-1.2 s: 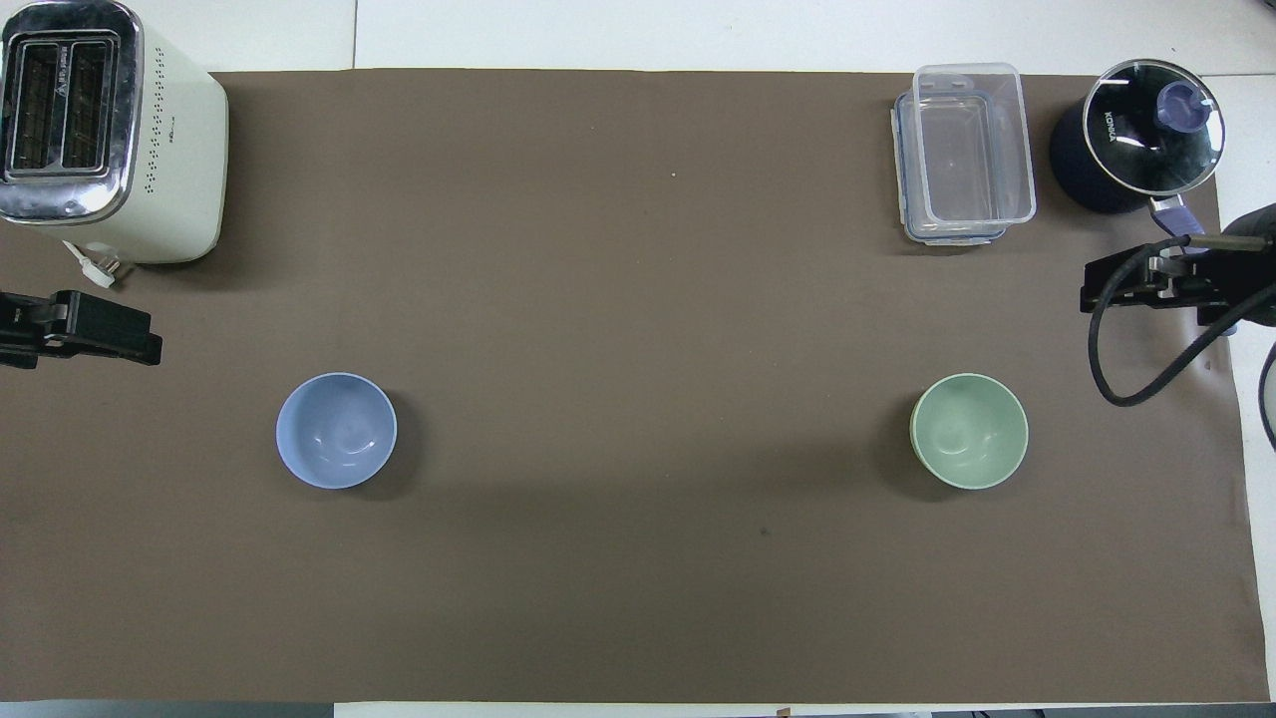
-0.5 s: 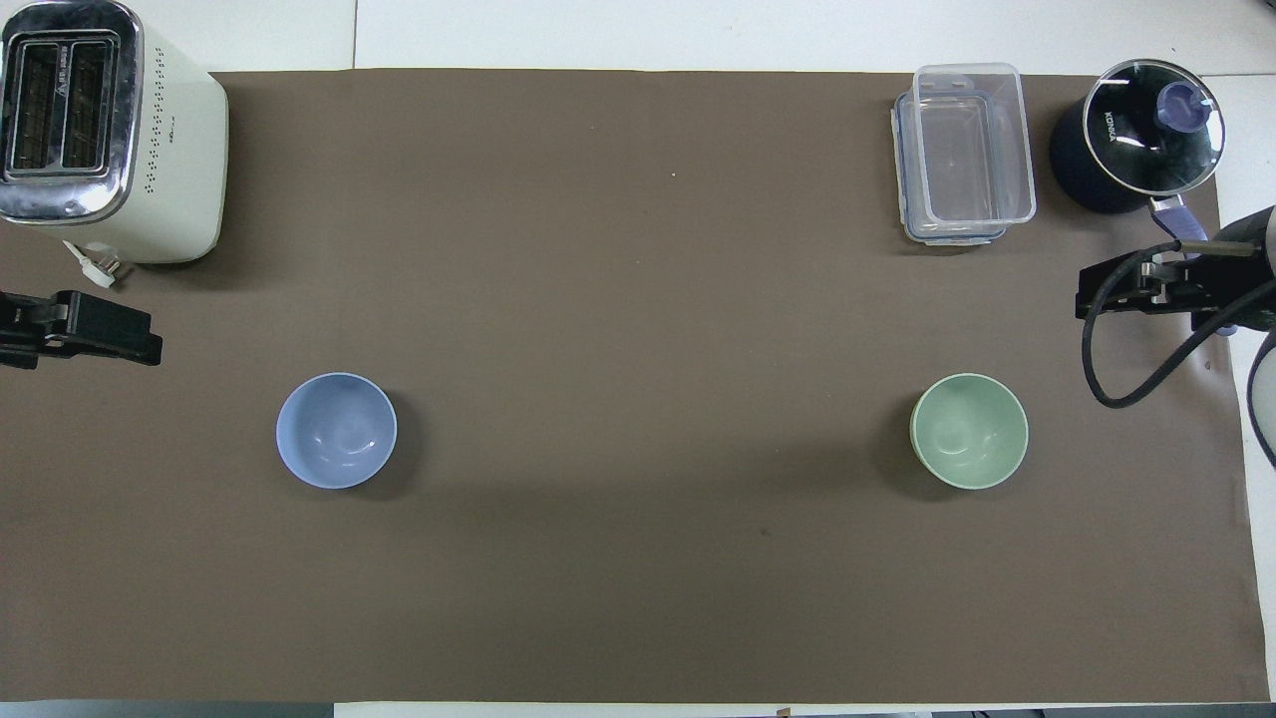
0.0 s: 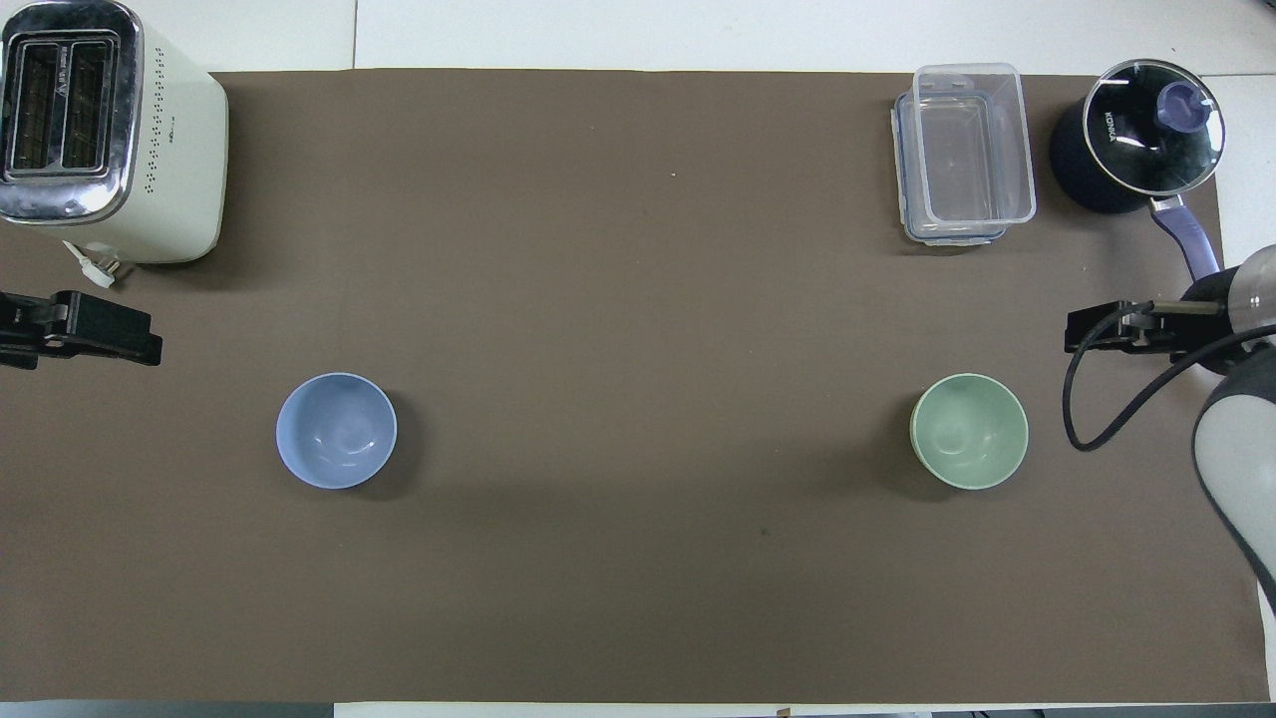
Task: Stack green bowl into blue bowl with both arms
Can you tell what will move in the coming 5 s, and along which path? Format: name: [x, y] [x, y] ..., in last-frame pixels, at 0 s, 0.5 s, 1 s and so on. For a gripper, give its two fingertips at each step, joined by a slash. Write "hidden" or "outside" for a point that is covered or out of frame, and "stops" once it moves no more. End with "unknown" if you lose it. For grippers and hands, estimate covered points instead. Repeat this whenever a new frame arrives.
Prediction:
blue bowl: [337, 431] [337, 431] [337, 431] [337, 431] [337, 431] [371, 410] [504, 415] [625, 439] stops
green bowl: [969, 431] [969, 431] [969, 431] [969, 431] [969, 431] [967, 433] [995, 401] [1024, 354] [1014, 343] [958, 342] [788, 361]
robot's left gripper: [147, 348]/[30, 353] [171, 343]/[60, 349] [301, 390]/[222, 390] [322, 427]/[250, 418] [322, 433]/[266, 425] [309, 407]/[306, 407] [538, 423]/[535, 423] [573, 433]/[570, 432] [593, 430]/[551, 430] [355, 328]/[264, 341] [200, 339]/[97, 344]
robot's right gripper: [1172, 352]/[1073, 343] [1120, 400]/[1031, 391] [1087, 418]/[1008, 415] [1060, 430]/[986, 429] [1030, 430]/[998, 431] [1016, 432]/[1013, 432] [1071, 391]/[1067, 391] [1098, 350]/[1093, 350] [1080, 344]/[1076, 343] [1020, 345]/[1016, 344] [809, 363]/[805, 363]

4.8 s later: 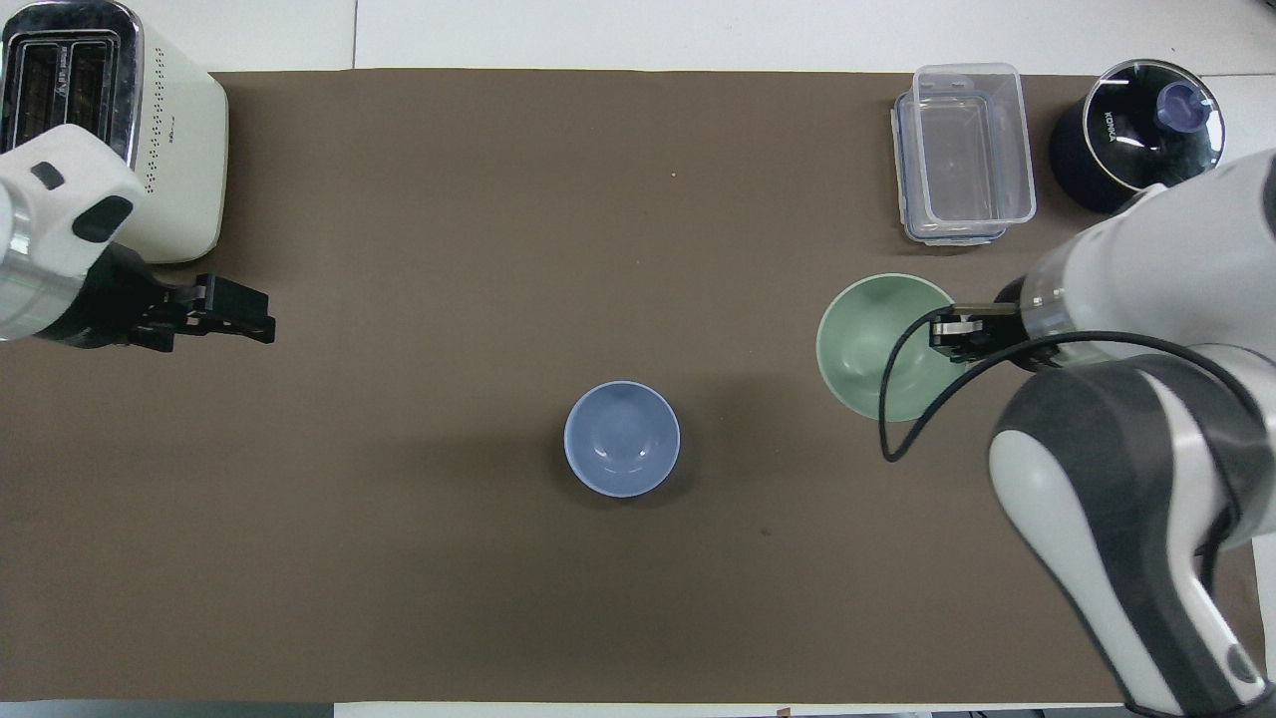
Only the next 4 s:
green bowl: [889, 347] [669, 377] [631, 414] [629, 428] [626, 431] stops
robot's left gripper: [230, 332]/[135, 340] [171, 352]/[60, 356] stops
robot's right gripper: [901, 355]/[897, 355] [725, 386]/[721, 386] [694, 426]/[691, 425] [685, 433]/[682, 433] [685, 433]/[682, 433] [699, 436]/[668, 433] [790, 409]/[709, 399] [1019, 352]/[926, 344] [1154, 296]/[1043, 285]

